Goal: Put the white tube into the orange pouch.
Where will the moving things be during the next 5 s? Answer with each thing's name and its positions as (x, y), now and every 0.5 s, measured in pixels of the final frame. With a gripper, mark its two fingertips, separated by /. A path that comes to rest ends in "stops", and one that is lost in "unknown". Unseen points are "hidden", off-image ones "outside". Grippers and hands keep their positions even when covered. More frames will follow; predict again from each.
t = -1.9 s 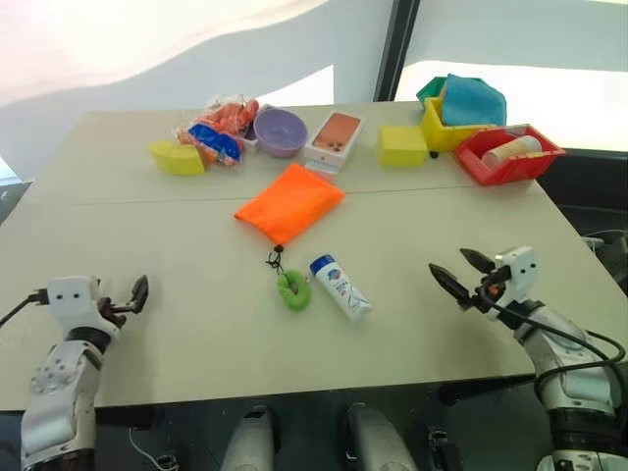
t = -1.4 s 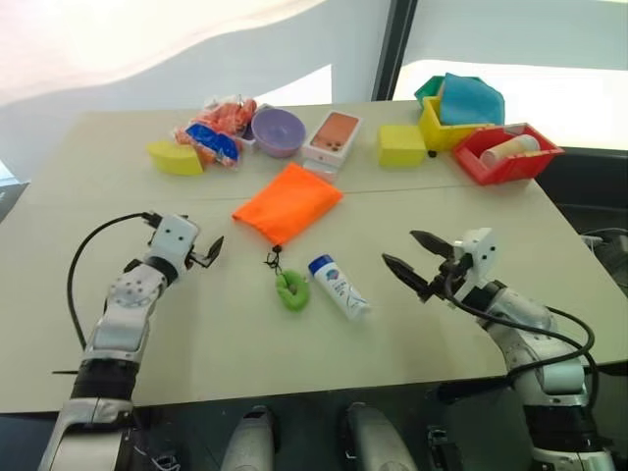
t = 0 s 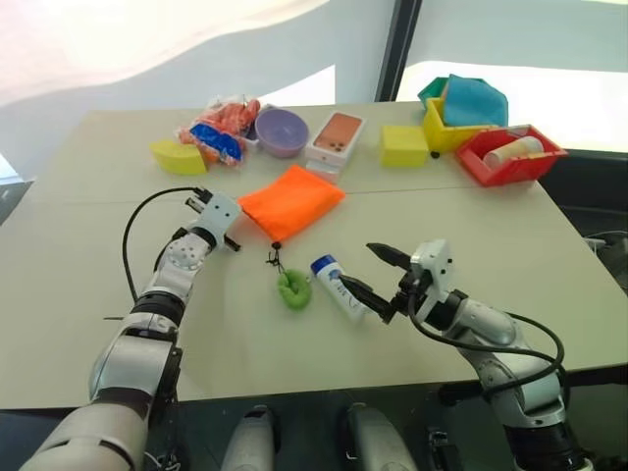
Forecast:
orange drawstring pouch: (290, 203) (269, 219) (255, 230) (255, 230) (256, 230) (254, 230) (254, 228) (255, 227) (254, 227) (245, 239) (234, 248)
left gripper: (234, 205)/(239, 211) (218, 237)/(223, 242) (213, 256)/(225, 272) (232, 232)/(248, 264) (236, 236)/(253, 269) (220, 235)/(242, 263) (202, 229)/(226, 253) (201, 227)/(219, 247) (208, 237)/(214, 248) (216, 268)/(218, 274) (214, 284)/(216, 288)
right gripper: (366, 244)/(339, 276) (359, 243)/(331, 275) (346, 241)/(319, 274) (333, 238)/(304, 273) (326, 249)/(303, 291) (323, 254)/(302, 299) (312, 250)/(287, 293) (309, 248)/(282, 289) (319, 249)/(295, 289) (339, 262)/(313, 297) (348, 276)/(325, 300)

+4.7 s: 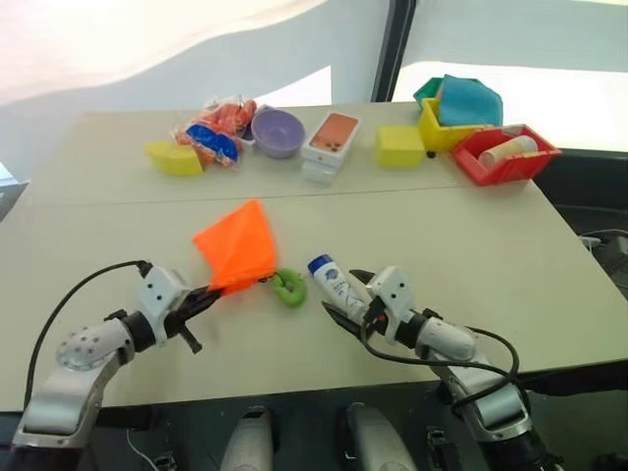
orange drawstring pouch: (238, 247) (232, 249) (232, 246) (234, 244) (234, 242) (234, 244) (231, 248) (232, 249) (233, 251) (226, 254) (221, 256)
white tube with blue cap: (341, 287) (341, 287) (312, 292) (275, 293) (267, 290) (258, 269) (246, 262) (239, 259) (235, 260) hidden hidden
green plush ring: (289, 287) (286, 288) (274, 296) (251, 309) (250, 308) (251, 307) (263, 306) (277, 290) (286, 280) (280, 279) (278, 285)
left gripper: (219, 287)/(222, 291) (211, 283)/(213, 286) (218, 268)/(220, 272) (222, 263)/(225, 267) (230, 259)/(233, 263) (240, 269)/(243, 272) (245, 278)/(248, 282) (241, 279)/(243, 283) (229, 274)/(231, 277) (219, 281)/(221, 285) (191, 275)/(202, 284)
right gripper: (348, 271)/(322, 301) (348, 279)/(328, 299) (323, 285)/(307, 306) (289, 285)/(273, 307) (280, 283)/(264, 304) (272, 265)/(259, 283) (254, 262)/(246, 279) (256, 260)/(245, 280) (268, 252)/(257, 278) (250, 265)/(246, 275) (265, 268)/(257, 289)

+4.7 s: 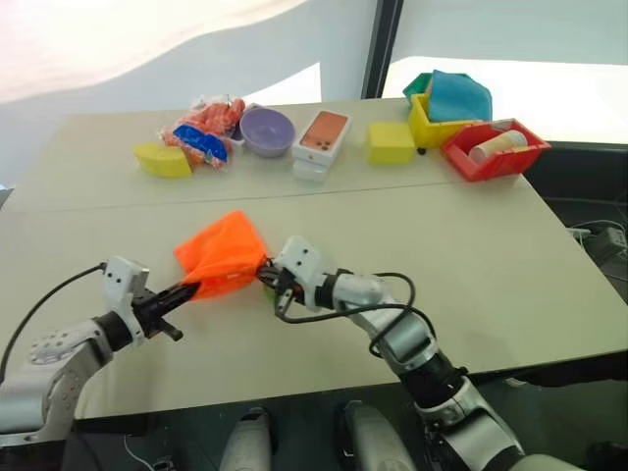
orange drawstring pouch: (223, 255) (221, 256) (225, 258) (235, 256) (244, 255) (241, 256) (235, 256) (237, 256) (238, 255) (240, 257) (243, 260)
green plush ring: (279, 285) (277, 285) (299, 279) (327, 273) (327, 270) (327, 267) (327, 266) (337, 279) (346, 292) (348, 297) (344, 292)
left gripper: (198, 282)/(200, 286) (186, 271)/(204, 283) (191, 255)/(214, 272) (223, 247)/(245, 276) (282, 246)/(293, 284) (296, 246)/(308, 282) (297, 251)/(314, 283) (289, 247)/(305, 281) (280, 243)/(297, 280) (285, 245)/(299, 281) (306, 256)/(313, 286)
right gripper: (260, 266)/(256, 274) (268, 270)/(258, 299) (297, 274)/(289, 297) (330, 274)/(326, 283) (330, 269)/(327, 279) (330, 267)/(325, 276) (329, 266)/(324, 275) (340, 277)/(335, 285) (352, 288)/(347, 296) (353, 292)/(348, 300) (349, 288)/(344, 297)

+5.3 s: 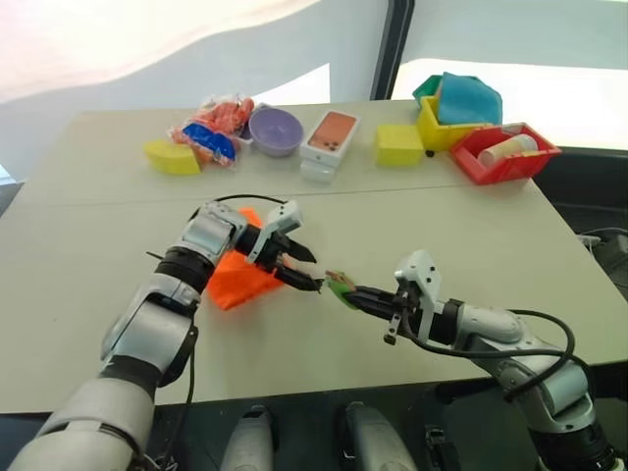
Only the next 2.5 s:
orange drawstring pouch: (246, 261) (244, 263) (242, 264) (231, 260) (223, 253) (225, 243)
green plush ring: (342, 290) (342, 290) (341, 289) (350, 272) (354, 268) (343, 284)
left gripper: (317, 262)/(320, 288) (311, 270)/(312, 297) (308, 280)/(308, 287) (289, 281)/(288, 290) (250, 261)/(258, 281) (187, 196)/(216, 216)
right gripper: (347, 287)/(342, 295) (347, 287)/(342, 295) (346, 285)/(341, 293) (360, 268)/(355, 277) (375, 254)/(364, 267) (386, 246)/(359, 270)

